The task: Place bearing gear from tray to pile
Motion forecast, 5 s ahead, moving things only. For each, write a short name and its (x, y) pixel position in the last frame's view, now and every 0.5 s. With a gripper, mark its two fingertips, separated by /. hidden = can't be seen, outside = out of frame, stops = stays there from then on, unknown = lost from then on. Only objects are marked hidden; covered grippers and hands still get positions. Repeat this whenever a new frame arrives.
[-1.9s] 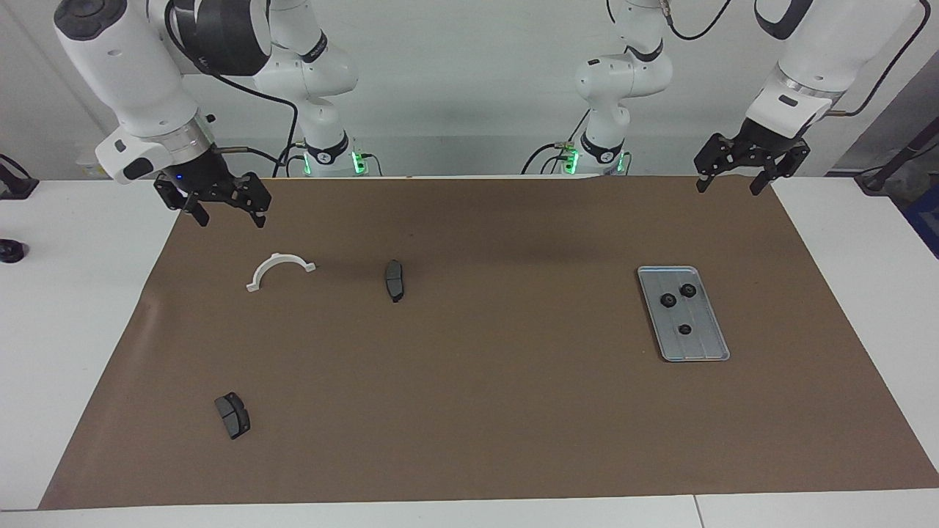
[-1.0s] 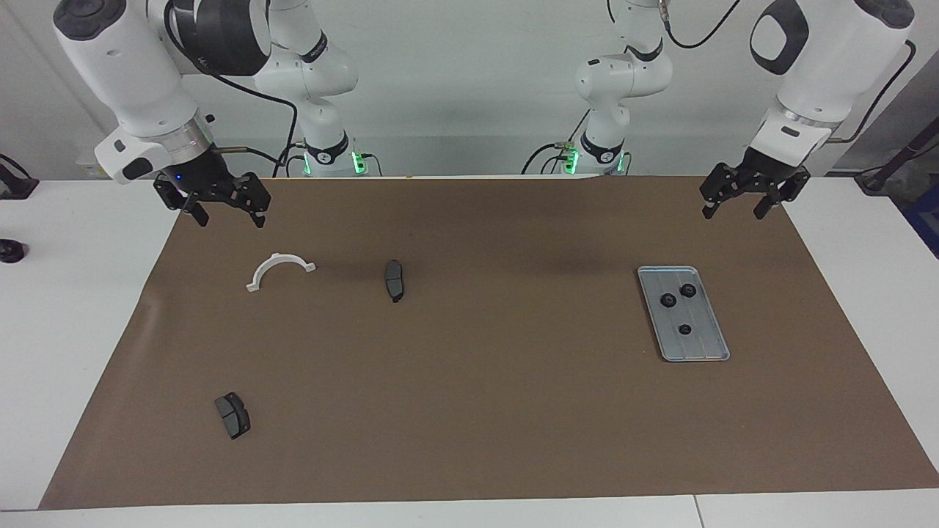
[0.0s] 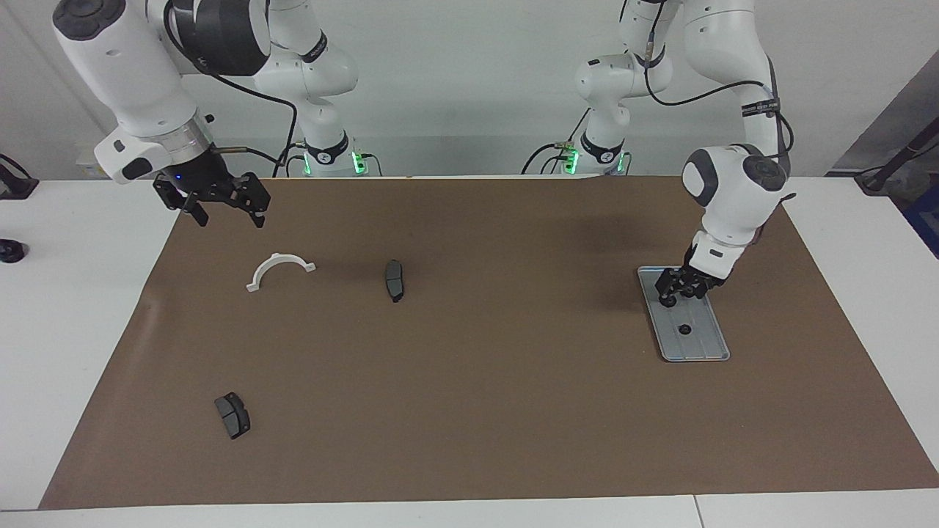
black bearing gear: (668, 299) (668, 299) (669, 296) (673, 287) (623, 282) (548, 299) (497, 322) (487, 327) stops
robot's left gripper: (665, 304)/(697, 298) (659, 307)/(685, 302) (659, 307)/(679, 302) (675, 302)/(689, 299) (624, 287)/(638, 283) (522, 292)/(534, 288) (484, 333)/(496, 327) (480, 336)/(512, 320) (530, 331)/(566, 314) (641, 305)/(680, 294) (697, 295)/(735, 286)
robot's right gripper: (206, 222)/(258, 223) (206, 222)/(258, 223) (206, 222)/(258, 223) (208, 222)/(260, 223) (208, 222)/(260, 223) (207, 222)/(260, 223) (208, 222)/(261, 223) (211, 229)/(264, 229) (277, 233)/(329, 231) (392, 279)/(441, 277) (466, 308)/(508, 305)

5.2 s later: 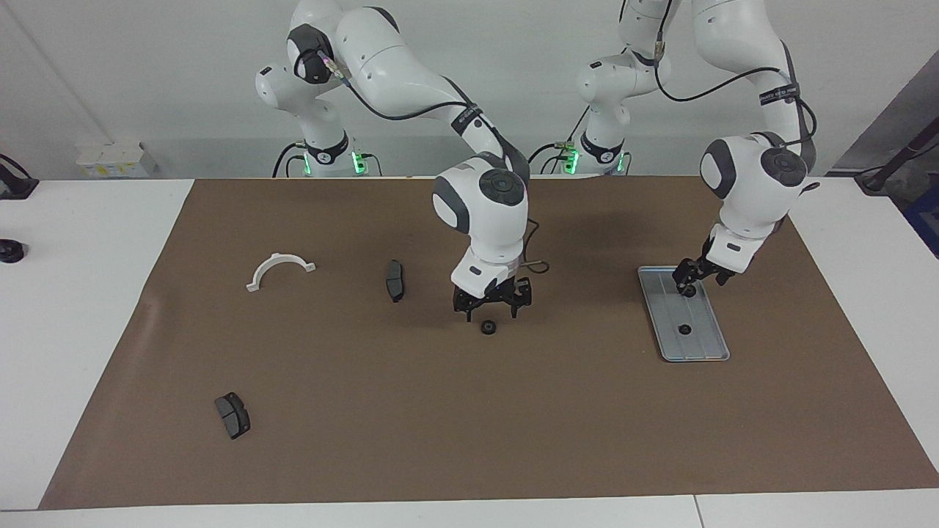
black bearing gear: (489, 327) (489, 327) (489, 327) (487, 327) (485, 328) (457, 335) (380, 345) (303, 346) (244, 344) (233, 346) (233, 346)
black bearing gear: (688, 290) (688, 290) (688, 290) (688, 290) (688, 286) (629, 287) (532, 306) (493, 322) (486, 331) stops
robot's left gripper: (684, 292)/(720, 284) (676, 294)/(704, 288) (675, 297)/(702, 292) (681, 298)/(694, 295) (700, 289)/(715, 286) (629, 293)/(643, 289) (523, 312)/(536, 307) (478, 339)/(495, 331) (505, 345)/(535, 325) (579, 347)/(611, 326) (677, 316)/(717, 304)
robot's right gripper: (470, 319)/(511, 316) (466, 326)/(503, 324) (466, 327)/(497, 325) (474, 328)/(498, 326) (479, 328)/(494, 327) (456, 339)/(471, 337) (368, 344)/(385, 341) (286, 351)/(303, 349) (232, 342)/(249, 342) (206, 340)/(245, 339) (286, 327)/(331, 325)

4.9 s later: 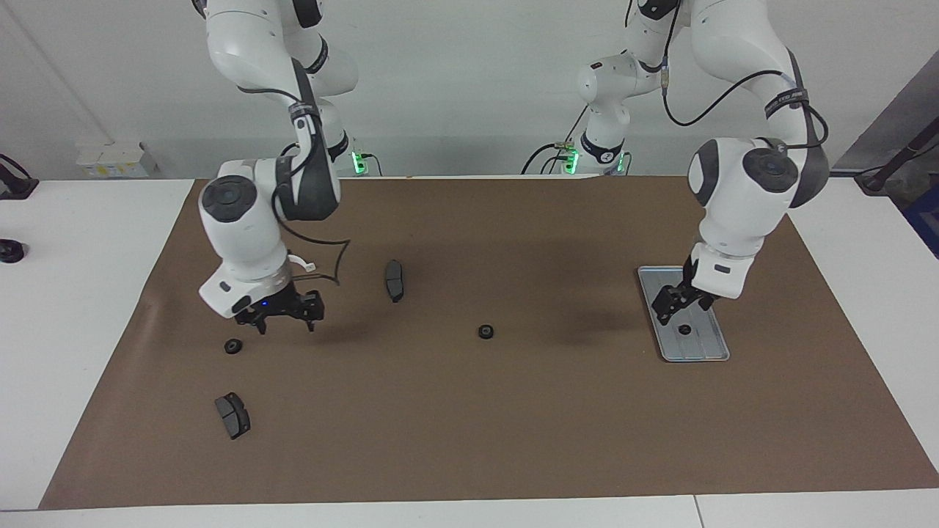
black bearing gear: (486, 331) (486, 331) (486, 331) (486, 331) (486, 331) (486, 331) (486, 331) (486, 331) (484, 332) (457, 347) (358, 386)
small black bearing gear: (685, 329) (685, 329) (685, 329) (685, 329) (685, 329) (684, 321) (667, 301) (621, 295) (608, 293) (587, 299) (519, 306)
robot's left gripper: (662, 323)/(700, 309) (690, 316)/(730, 309) (681, 334)/(711, 329) (683, 340)/(702, 337) (684, 337)/(695, 335) (689, 330)/(699, 328) (670, 300)/(680, 298) (619, 296)/(629, 293) (610, 295)/(620, 292) (589, 303)/(599, 299) (518, 312)/(527, 309)
robot's right gripper: (262, 331)/(307, 328) (384, 305)/(427, 302) (451, 303)/(489, 296) (470, 330)/(505, 322) (475, 331)/(500, 326) (474, 334)/(497, 328) (475, 339)/(498, 330) (474, 340)/(500, 331) (481, 340)/(496, 334) (455, 354)/(470, 350) (341, 398)/(358, 395)

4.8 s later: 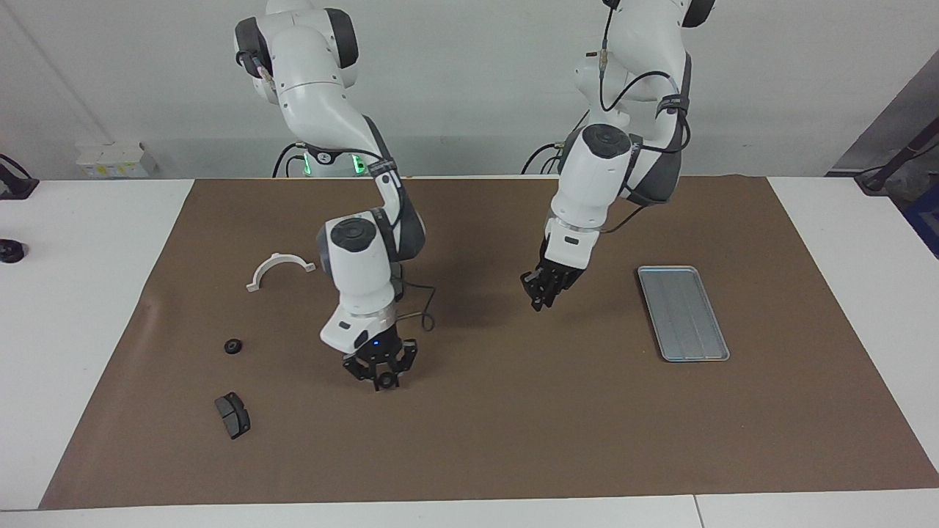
black bearing gear: (386, 380) (298, 399) (268, 399) stops
small black bearing gear: (537, 305) (481, 308) (474, 320) (474, 322) (474, 323) (474, 323) (474, 323) (474, 323) (474, 323) (471, 324) (406, 347)
robot's left gripper: (539, 309)/(548, 306) (480, 313)/(488, 310) (474, 325)/(482, 322) (469, 325)/(486, 319) (530, 334)/(565, 318) (630, 310)/(674, 303) (663, 268)/(712, 269) (685, 223)/(736, 224) (686, 207)/(738, 210) stops
robot's right gripper: (379, 387)/(396, 384) (286, 405)/(304, 403) (251, 405)/(273, 404) (269, 403)/(312, 399) (387, 377)/(427, 371) (439, 336)/(473, 333) (452, 323)/(482, 320) (458, 319)/(485, 315) (462, 322)/(481, 319) (467, 322)/(477, 321) (412, 344)/(422, 343)

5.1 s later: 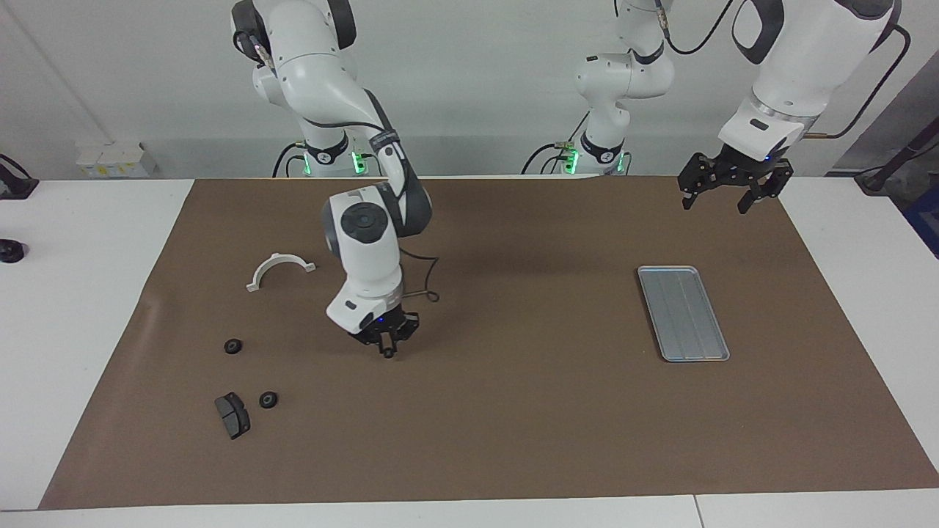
small black bearing gear: (387, 353) (292, 365) (295, 356) stops
robot's right gripper: (382, 350)/(392, 349) (284, 362)/(295, 361) (282, 343)/(301, 342) (242, 300)/(292, 297) (229, 223)/(284, 220) (240, 212)/(293, 208) (243, 212)/(295, 208) (220, 203)/(275, 201) (186, 216)/(243, 215) (194, 222)/(251, 220) (191, 223)/(248, 221)

